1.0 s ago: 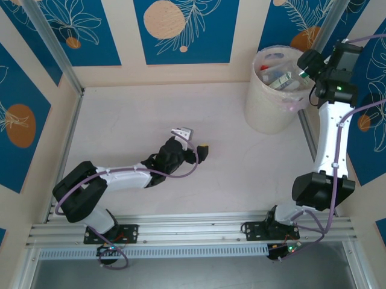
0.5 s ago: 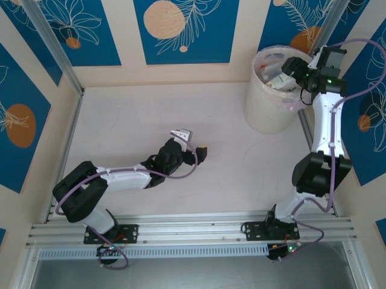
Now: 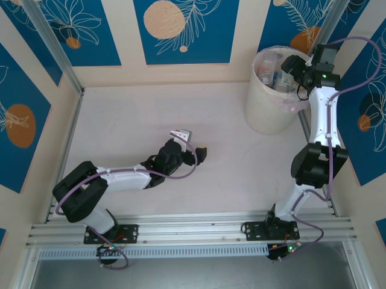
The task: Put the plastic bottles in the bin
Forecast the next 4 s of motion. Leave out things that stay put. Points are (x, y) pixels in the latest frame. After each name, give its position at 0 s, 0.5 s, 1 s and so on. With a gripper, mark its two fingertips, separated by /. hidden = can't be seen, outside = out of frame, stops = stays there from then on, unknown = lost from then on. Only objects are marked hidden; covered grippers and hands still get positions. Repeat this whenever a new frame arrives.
robot's left gripper: (184, 140)/(203, 146) (184, 140)/(203, 146) (184, 140)/(203, 146) (182, 140)/(201, 146) (181, 141)/(200, 146) (164, 132)/(185, 135) (103, 135)/(126, 128) (103, 145)/(124, 143) (111, 140)/(132, 139)
robot's right gripper: (287, 64)/(302, 75) (273, 63)/(288, 74) (269, 66)/(283, 77) (257, 54)/(270, 62) (270, 53)/(285, 64) (270, 56)/(286, 66) (265, 108)/(287, 113) (259, 147)/(278, 154) (252, 139)/(271, 143)

